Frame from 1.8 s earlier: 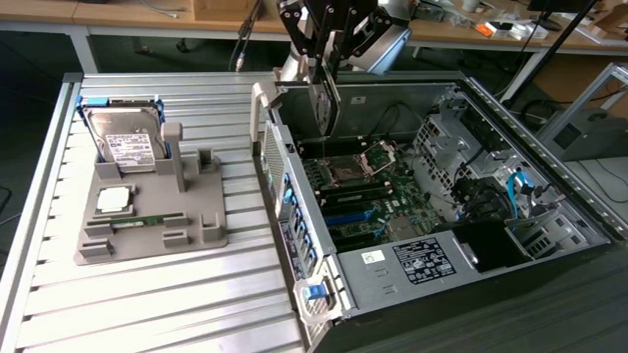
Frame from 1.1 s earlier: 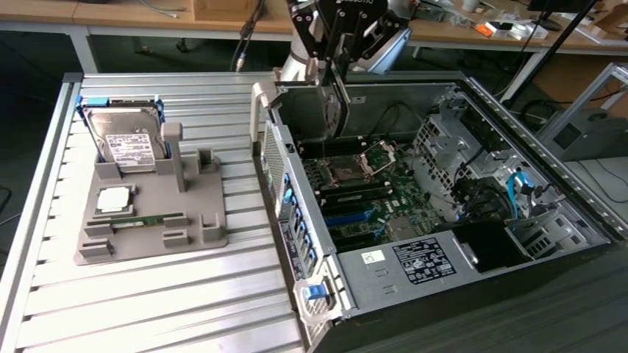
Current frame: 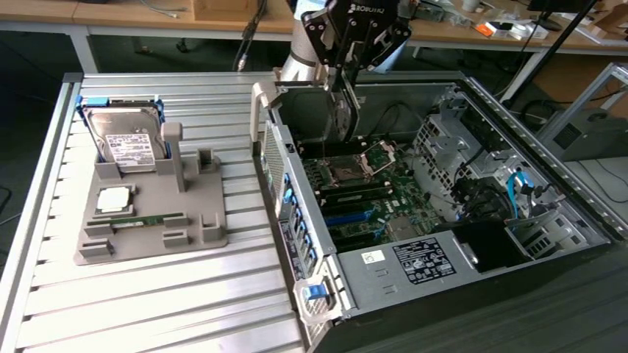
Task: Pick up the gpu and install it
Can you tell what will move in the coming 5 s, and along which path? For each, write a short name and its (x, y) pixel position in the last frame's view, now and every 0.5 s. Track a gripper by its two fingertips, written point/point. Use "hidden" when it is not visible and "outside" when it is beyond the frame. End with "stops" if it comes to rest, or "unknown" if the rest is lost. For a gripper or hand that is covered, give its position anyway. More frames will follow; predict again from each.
graphics card: (342, 102) (346, 104) (348, 106) (351, 108) (353, 109) (355, 110) (358, 112) (360, 113) (362, 114) (365, 115) (372, 117)
gripper: (360, 72)/(348, 72) (362, 74)/(351, 75) (366, 77)/(355, 78) (368, 79)/(357, 80) (371, 81)/(360, 81) (373, 83)/(363, 83) (376, 84)/(365, 84) (379, 85)/(368, 86) (381, 87)/(371, 87) (385, 88)/(374, 89) (389, 89)/(379, 90)

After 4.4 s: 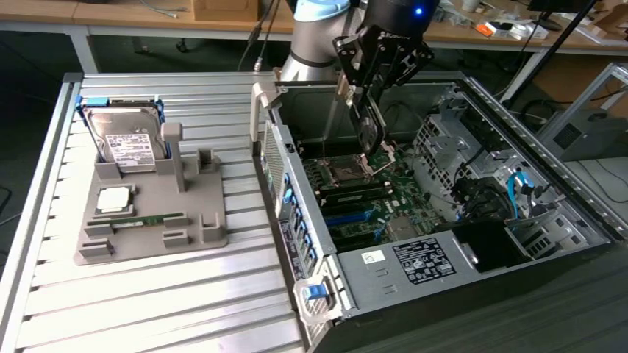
graphics card: (364, 115) (370, 117) (377, 118) (383, 120) (389, 122) (392, 125) (394, 127) (398, 131) (400, 133) stops
gripper: (384, 88)/(374, 88) (388, 89)/(378, 89) (395, 91)/(385, 91) (403, 93)/(393, 93) (411, 94)/(401, 95) (415, 98)/(405, 99) (417, 102)/(408, 102) (421, 105)/(412, 105) (423, 110)/(414, 110) stops

